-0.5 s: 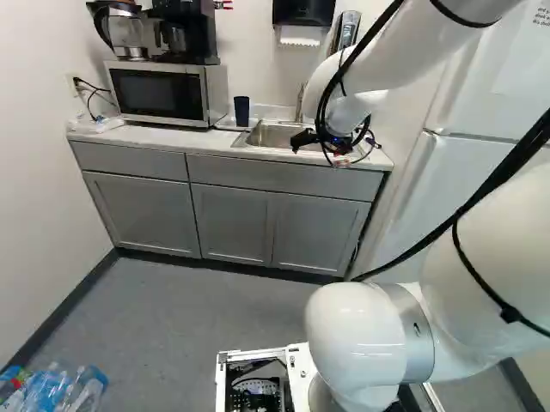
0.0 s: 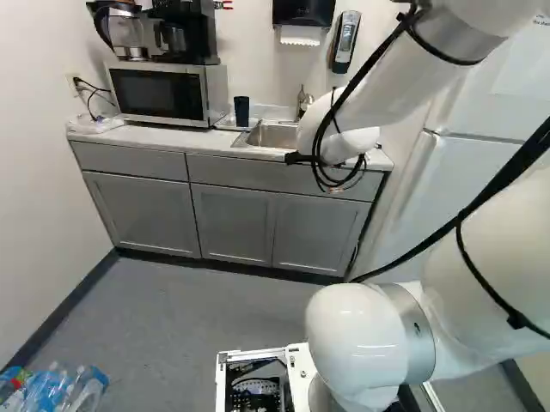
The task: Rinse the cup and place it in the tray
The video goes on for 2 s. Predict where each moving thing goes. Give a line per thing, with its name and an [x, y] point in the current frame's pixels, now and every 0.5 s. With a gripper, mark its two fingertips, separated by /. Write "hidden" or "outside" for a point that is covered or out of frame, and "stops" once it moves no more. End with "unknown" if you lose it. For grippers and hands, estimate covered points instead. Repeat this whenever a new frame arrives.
black robot gripper: [288, 164]/[333, 168] [284, 174]/[331, 178] [282, 181]/[328, 185] [281, 185]/[328, 189] [281, 186]/[327, 191]

